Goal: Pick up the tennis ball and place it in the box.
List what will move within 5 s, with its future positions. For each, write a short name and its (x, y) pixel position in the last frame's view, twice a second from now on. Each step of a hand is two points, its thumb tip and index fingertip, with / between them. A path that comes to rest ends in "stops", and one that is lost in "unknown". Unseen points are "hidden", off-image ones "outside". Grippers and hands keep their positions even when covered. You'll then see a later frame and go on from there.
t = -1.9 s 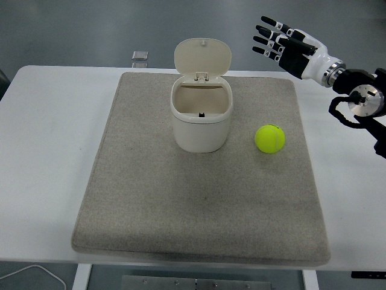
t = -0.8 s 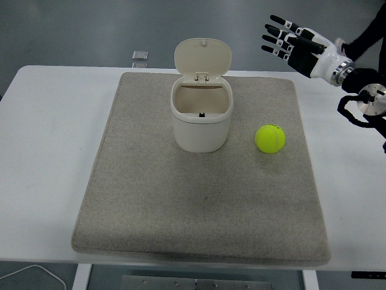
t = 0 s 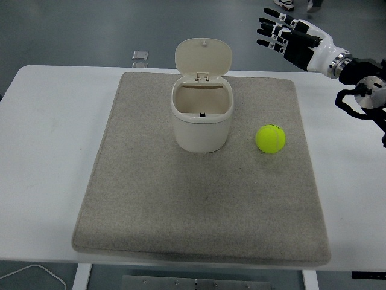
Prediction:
black and white robot hand: (282, 34)/(264, 10) (278, 40)/(262, 14) (274, 41)/(273, 17) (285, 62)/(283, 34) (285, 94)/(273, 60) (285, 125)/(268, 89) (281, 144)/(262, 108) (273, 152)/(254, 116) (269, 155)/(250, 120) (268, 156)/(252, 129) (269, 155)/(253, 131)

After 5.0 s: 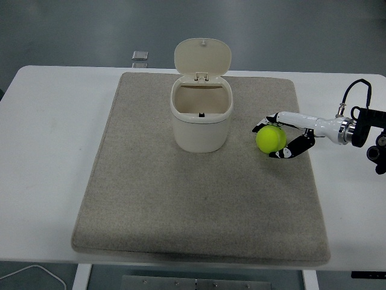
yellow tennis ball: (271, 140) (270, 138) (268, 130) (262, 123) (261, 115) (269, 103) (259, 91) (219, 86) (208, 85) (209, 90) (209, 104)
black and white robot hand: (269, 155)/(253, 130) (268, 153)/(253, 131) (265, 146)/(250, 124) (258, 139)/(244, 116) (258, 131)/(242, 109) (266, 119)/(249, 96) (257, 108)/(238, 85) (217, 104)/(197, 79) (206, 103)/(187, 79) (207, 106)/(188, 82) (211, 108)/(187, 72)

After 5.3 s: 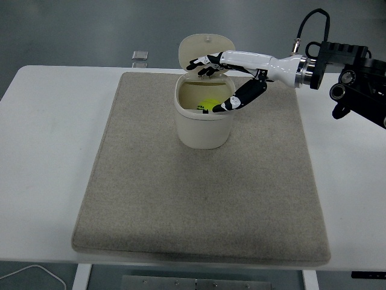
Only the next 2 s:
black and white robot hand: (213, 109)/(187, 68) (249, 99)/(224, 60) (290, 76)/(273, 38) (292, 53)/(295, 23) (323, 50)/(306, 23)

